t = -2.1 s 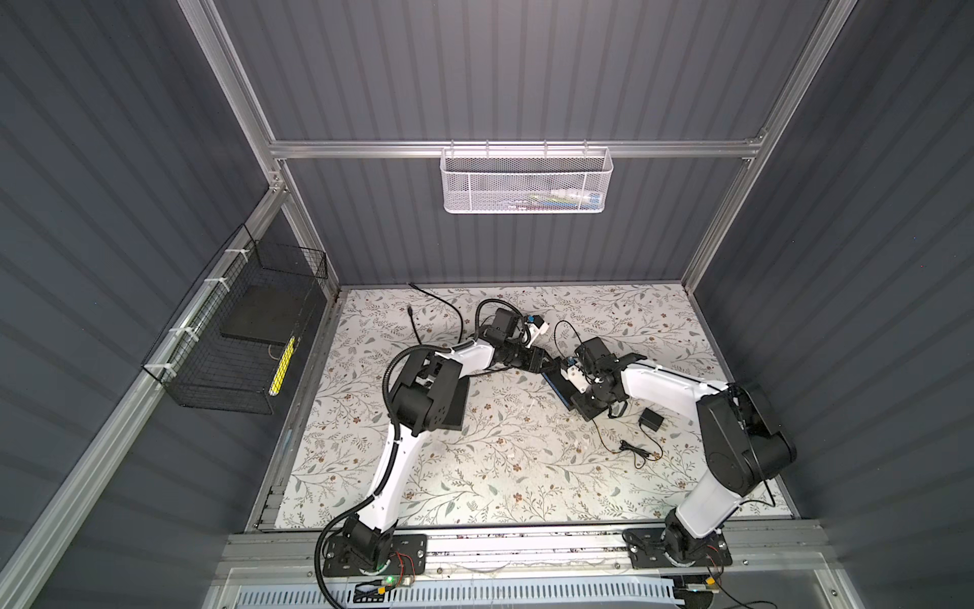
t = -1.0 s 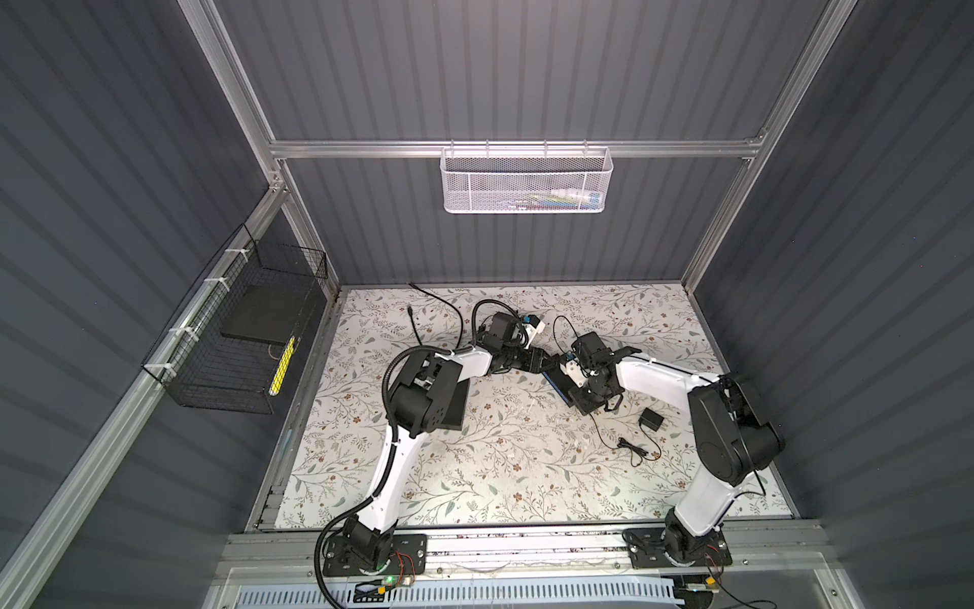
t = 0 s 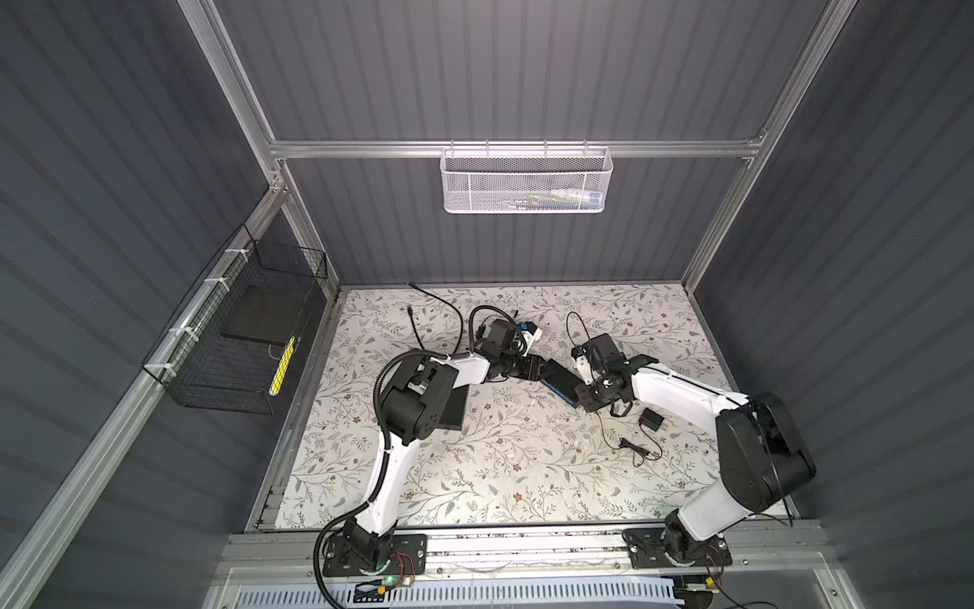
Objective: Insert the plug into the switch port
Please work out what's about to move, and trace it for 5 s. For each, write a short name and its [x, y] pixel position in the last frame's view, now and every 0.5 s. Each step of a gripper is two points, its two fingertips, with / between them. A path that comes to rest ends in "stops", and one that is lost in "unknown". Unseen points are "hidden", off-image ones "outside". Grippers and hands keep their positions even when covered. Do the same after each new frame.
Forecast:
black network switch with blue ports: [563, 382] [584, 416] [580, 413] [584, 408] [592, 400] [592, 397] [584, 396] stops
robot's left gripper: [543, 372]/[554, 374] [555, 400]/[565, 401] [542, 392]/[553, 393] [540, 370]/[552, 371] [547, 366]/[559, 368] [556, 359]/[567, 361] [560, 369]/[570, 370] [554, 379]/[564, 379] [544, 373]/[555, 373] [469, 312]/[485, 311] [409, 356]/[424, 353]
robot's right gripper: [583, 400]/[589, 397] [582, 399]/[594, 397] [572, 451]/[585, 453] [582, 437]/[595, 441] [604, 421]/[621, 426] [604, 413]/[627, 421] [603, 409]/[627, 421] [592, 392]/[612, 401] [587, 380]/[608, 386] [572, 387]/[595, 381] [546, 384]/[564, 374]

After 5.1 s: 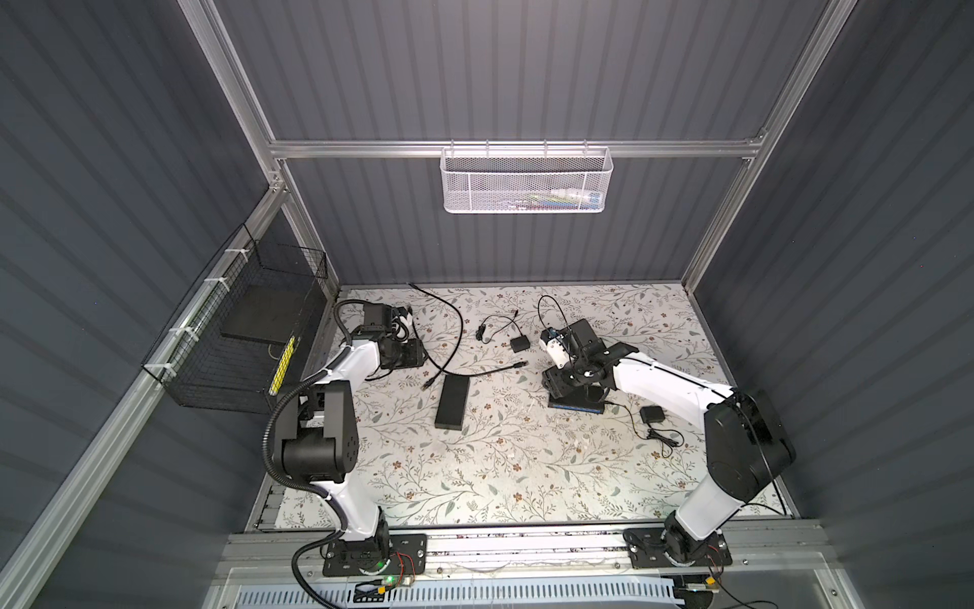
black ethernet cable: [455, 327] [455, 327] [455, 327] [455, 327] [446, 320] [464, 298] [567, 324] [610, 372] [620, 386] stops
robot's left gripper: [410, 358]/[425, 356] [422, 370]/[435, 373] [422, 373]/[434, 377] [432, 377]/[438, 379] [433, 369]/[434, 370] [452, 314]/[453, 314] [536, 363]/[537, 363] [578, 419]/[579, 420] [576, 434]/[581, 440] [518, 350]/[534, 361] [450, 354]/[472, 355]
robot's right gripper: [543, 385]/[561, 375] [533, 388]/[548, 379] [534, 393]/[549, 384] [536, 397]/[551, 389] [538, 397]/[552, 390] [554, 375]/[568, 370] [639, 343]/[656, 343] [635, 356]/[653, 357] [634, 367]/[653, 367] [597, 397]/[612, 391] [582, 443]/[591, 425]

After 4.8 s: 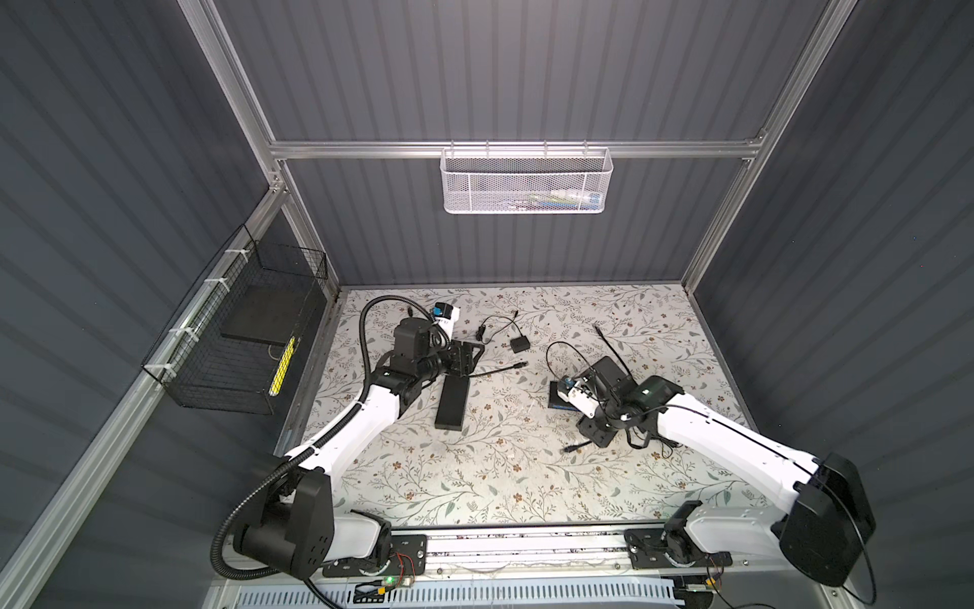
black ethernet cable: [622, 393] [622, 393] [622, 394] [631, 403] [633, 405] [633, 405] [634, 405] [641, 402] [647, 400] [647, 410] [642, 429]
robot's left gripper: [462, 344]/[483, 348] [447, 351]/[468, 351] [445, 351]/[466, 351] [449, 352]/[469, 352] [450, 362]/[469, 362] [450, 361]/[469, 360] [449, 361]/[468, 360] [451, 361]/[470, 361] [464, 366]/[481, 368] [526, 384]/[540, 390] [557, 394]/[567, 402]
robot's right gripper: [583, 433]/[594, 417] [587, 450]/[593, 431] [583, 442]/[585, 436] [577, 430]/[577, 429] [572, 427]/[576, 415] [564, 443]/[569, 427] [562, 435]/[563, 432] [564, 387]/[565, 384] [606, 367]/[608, 364] [598, 409]/[599, 406] [583, 406]/[584, 404]

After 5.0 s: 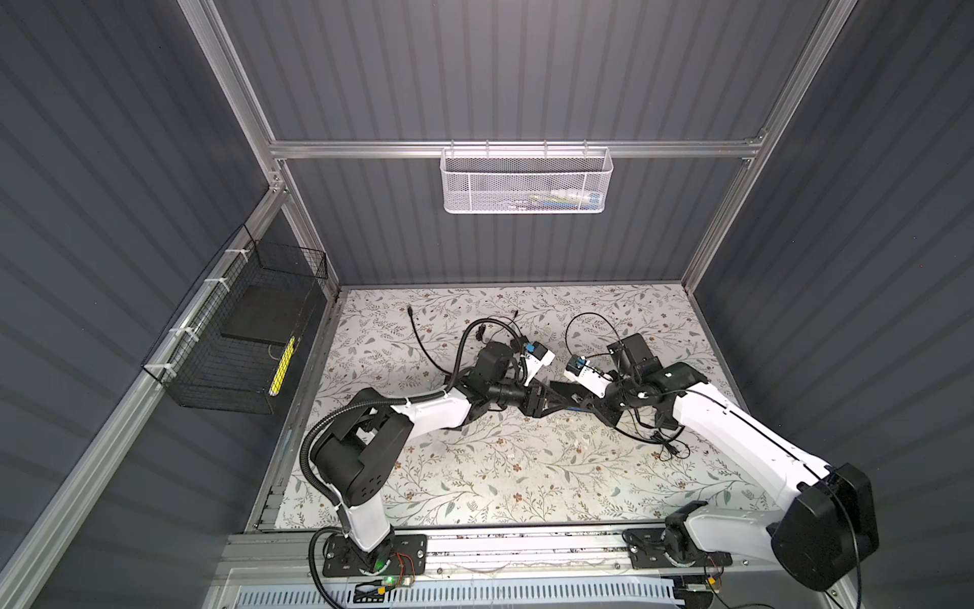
robot's right gripper: [583, 406]/[584, 404] [576, 410]/[577, 407] [573, 411]/[574, 408] [572, 410]/[574, 408] [572, 410]/[574, 408] [572, 411]/[576, 404] [579, 415]/[586, 403] [566, 409]/[576, 396] [558, 408]/[567, 396] [559, 408]/[563, 402] [560, 406]/[563, 403]

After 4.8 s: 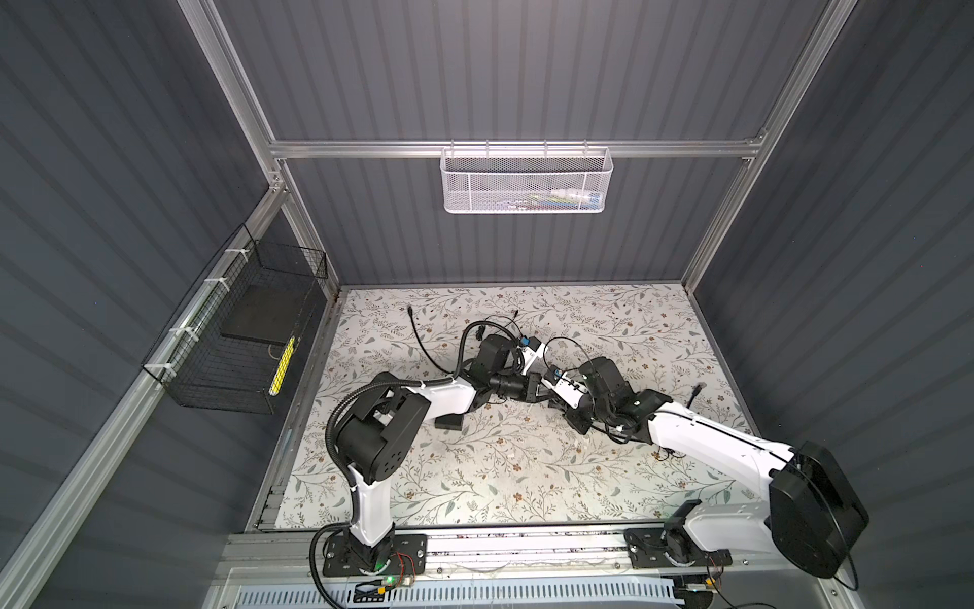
black network switch with blue ports: [577, 397] [577, 397] [577, 397] [566, 400] [549, 403] stops
black ethernet cable: [639, 426] [670, 425] [679, 432] [676, 435] [662, 434] [648, 428] stops
robot's left gripper: [559, 394]/[560, 394] [528, 358]/[536, 359] [528, 369]/[535, 368] [525, 376]/[533, 375] [521, 380]/[528, 379] [514, 374]/[521, 374] [515, 371]/[522, 371] [535, 371]/[542, 372] [540, 376]/[547, 377] [530, 388]/[537, 389] [524, 391]/[531, 392]
robot's right gripper: [559, 407]/[561, 403] [586, 396]/[589, 393] [613, 392]/[616, 390] [605, 395]/[608, 393] [580, 403]/[582, 400] [553, 398]/[555, 394] [564, 428]/[565, 424] [565, 437]/[567, 434] [570, 433]/[572, 430] [569, 424]/[571, 420] [567, 416]/[569, 413]

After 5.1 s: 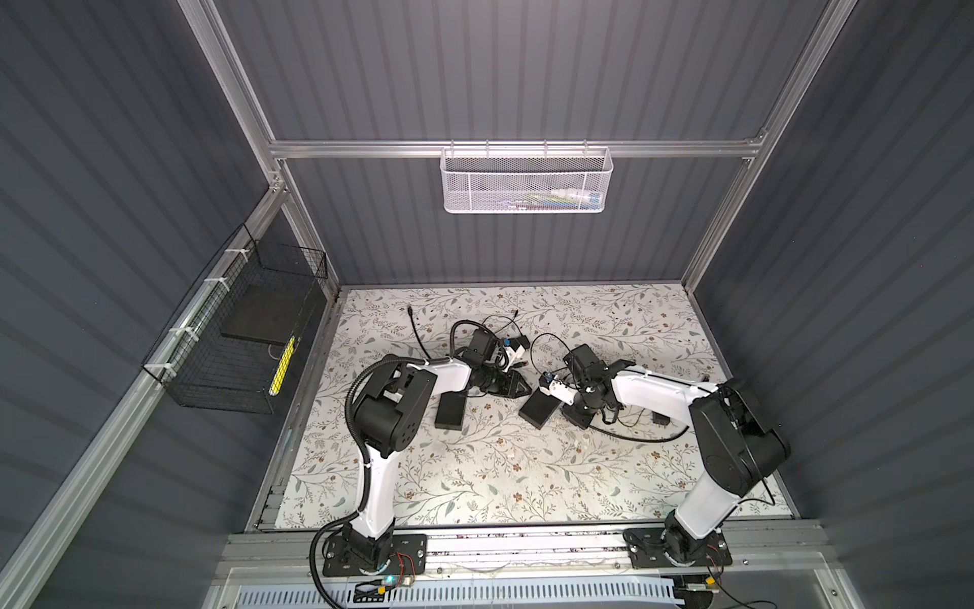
black ethernet cable: [650, 431] [648, 434] [646, 434] [645, 434] [644, 434] [641, 437] [638, 438] stops

